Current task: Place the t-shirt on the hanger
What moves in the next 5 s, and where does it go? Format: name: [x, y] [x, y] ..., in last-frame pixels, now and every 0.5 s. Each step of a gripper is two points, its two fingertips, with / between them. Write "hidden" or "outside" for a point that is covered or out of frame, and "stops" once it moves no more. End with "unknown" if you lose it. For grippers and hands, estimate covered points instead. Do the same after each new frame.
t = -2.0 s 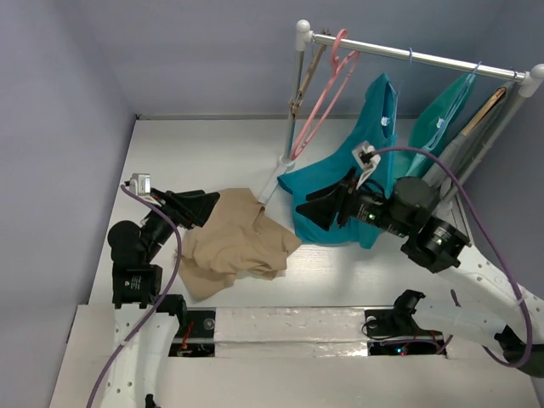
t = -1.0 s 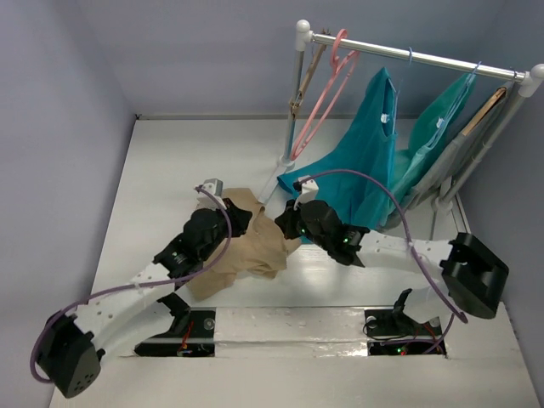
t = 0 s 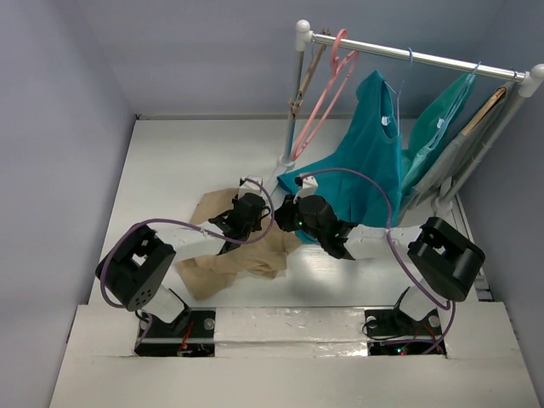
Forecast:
robot's left gripper: [250, 215]/[256, 216] [250, 218]/[255, 218] [251, 212]/[253, 212] [250, 209]/[251, 209] [250, 213]/[251, 213] [243, 214]/[257, 215] [246, 210]/[253, 210] [245, 204]/[247, 204] [247, 206]/[249, 206] [251, 205]/[252, 205] [252, 207]/[253, 207]
robot's right gripper: [272, 213]/[273, 213] [271, 212]/[273, 212] [268, 215]/[272, 214] [262, 213]/[271, 211] [255, 212]/[261, 211] [259, 202]/[259, 202] [262, 204]/[262, 204] [267, 204]/[267, 204] [258, 213]/[275, 207] [276, 207]/[276, 207] [295, 125]/[329, 124]

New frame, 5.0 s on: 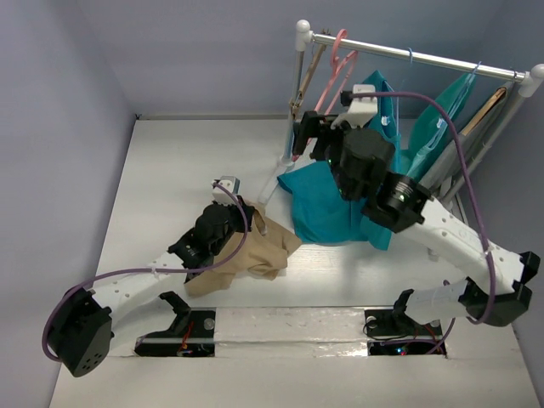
pink plastic hanger: [327, 94] [328, 95] [329, 97] [333, 99] [346, 96] [337, 146] [319, 207] [317, 226] [314, 234] [310, 232] [292, 230]
robot's left gripper: [252, 207]/[253, 207] [253, 208]/[254, 208] [253, 208]/[254, 208] [253, 207]/[254, 208] [253, 207]/[254, 208] [253, 207]/[254, 207] [252, 204]/[253, 204] [246, 192]/[247, 192] [246, 189]/[247, 189] [242, 188]/[244, 188] [247, 188]/[248, 188]
robot's right gripper: [297, 121]/[331, 120] [311, 108]/[338, 109] [324, 108]/[337, 109] [332, 109]/[333, 109] [347, 106]/[348, 106] [342, 151]/[342, 151] [332, 219]/[333, 218] [333, 239]/[333, 239] [330, 245]/[330, 245] [327, 241]/[327, 241] [309, 242]/[309, 242]

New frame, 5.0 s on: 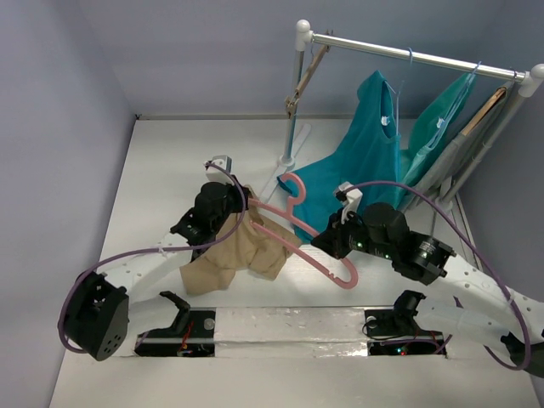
tan t-shirt: [235, 243] [231, 237] [221, 224] [212, 189] [219, 173] [222, 176] [222, 182] [220, 186] [219, 189] stops
pink plastic hanger: [293, 230] [276, 221] [244, 207] [223, 175] [226, 155] [234, 159] [232, 164] [227, 171] [225, 175] [220, 177] [217, 178]
robot's left gripper: [247, 189]/[248, 189] [234, 186]/[235, 186] [230, 177]/[232, 177] [231, 170]/[232, 170] [230, 173]/[242, 174] [213, 153]/[232, 146] [226, 152]/[243, 143] [217, 157]/[230, 148] [221, 157]/[231, 148] [222, 154]/[225, 151] [217, 159]/[219, 157]
robot's right gripper: [310, 243]/[310, 242] [298, 233]/[298, 232] [258, 220]/[259, 219] [242, 198]/[243, 198] [249, 175]/[249, 175] [257, 183]/[257, 183] [254, 187]/[255, 187] [249, 194]/[250, 194] [247, 197]/[248, 197] [242, 200]/[242, 200] [243, 205]/[251, 198]

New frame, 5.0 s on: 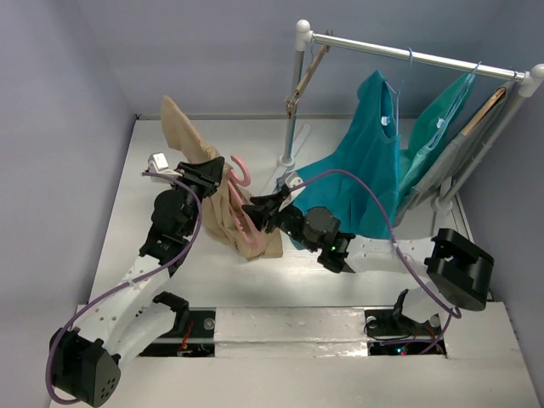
tan t-shirt: [216, 189] [215, 189] [214, 189] [211, 187] [212, 190] [220, 208] [225, 219] stops
pink plastic hanger: [218, 178] [215, 177] [213, 175] [208, 168] [209, 166] [218, 181] [221, 192] [222, 193] [220, 193] [217, 189] [219, 193]
robot's left gripper: [218, 159]/[220, 157] [213, 158]/[215, 156] [214, 157]/[216, 156] [205, 150]/[206, 148] [201, 141]/[203, 139] [213, 165]/[215, 163] [219, 174]/[220, 173] [219, 175]/[220, 173] [218, 175]/[219, 174] [211, 170]/[213, 169] [218, 174]/[219, 173]
robot's right gripper: [242, 205]/[249, 199] [264, 209]/[266, 208] [255, 232]/[266, 226] [259, 237]/[259, 237] [264, 253]/[264, 253] [256, 258]/[256, 258] [260, 253]/[272, 243] [254, 243]/[263, 236] [254, 240]/[254, 240] [262, 239]/[262, 239] [242, 235]/[242, 235]

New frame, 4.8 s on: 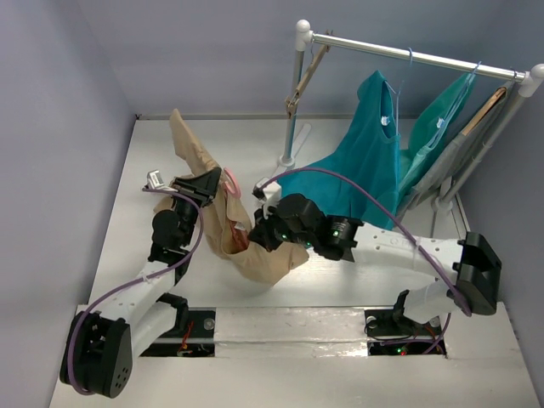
tan t-shirt: [225, 217] [228, 224] [231, 229] [232, 228] [232, 227] [232, 226] [233, 226] [233, 227] [232, 222] [230, 213] [235, 202]
pink plastic hanger: [218, 188] [222, 204] [226, 215] [226, 216] [226, 215] [229, 214] [232, 214] [232, 215] [236, 210] [243, 198] [254, 181]
robot's left gripper: [216, 169]/[217, 167] [222, 187]/[224, 186] [224, 197]/[225, 196] [224, 198]/[226, 196] [218, 201]/[225, 193] [185, 169]/[196, 158] [184, 168]/[195, 156] [184, 158]/[187, 155] [176, 142]/[177, 141] [166, 124]/[166, 123] [154, 102]/[154, 101]
robot's right gripper: [247, 238]/[247, 238] [243, 239]/[243, 239] [248, 248]/[261, 235] [232, 222]/[247, 210] [238, 209]/[238, 208] [244, 208]/[244, 208] [247, 211]/[247, 211] [246, 213]/[246, 213] [250, 215]/[250, 215] [269, 210]/[269, 209] [287, 170]/[287, 170]

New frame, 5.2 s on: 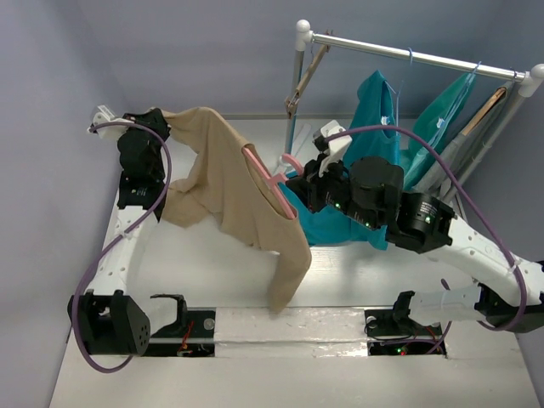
tan t-shirt: [240, 200] [253, 217] [252, 220] [249, 223] [247, 223] [244, 221] [244, 220] [243, 220] [246, 221] [262, 230] [290, 246]
pink plastic hanger: [258, 175] [264, 193] [264, 193] [262, 195] [259, 192] [257, 191] [257, 191] [254, 191] [256, 192] [280, 200] [312, 216]
robot's left gripper: [155, 110]/[156, 109] [204, 153]/[215, 145] [249, 188]/[259, 184] [260, 182]/[268, 178] [264, 177]/[265, 176] [261, 177]/[262, 175] [262, 177]/[262, 175] [259, 177]/[260, 175] [257, 176]/[258, 175] [256, 180]/[263, 175] [235, 176]/[251, 174]
robot's right gripper: [287, 179]/[288, 179] [285, 188]/[285, 188] [282, 187]/[283, 187] [281, 189]/[281, 189] [276, 190]/[276, 190] [281, 204]/[297, 192] [268, 212]/[280, 201] [266, 210]/[273, 204] [270, 208]/[270, 208] [293, 217]/[293, 217] [327, 214]/[327, 214]

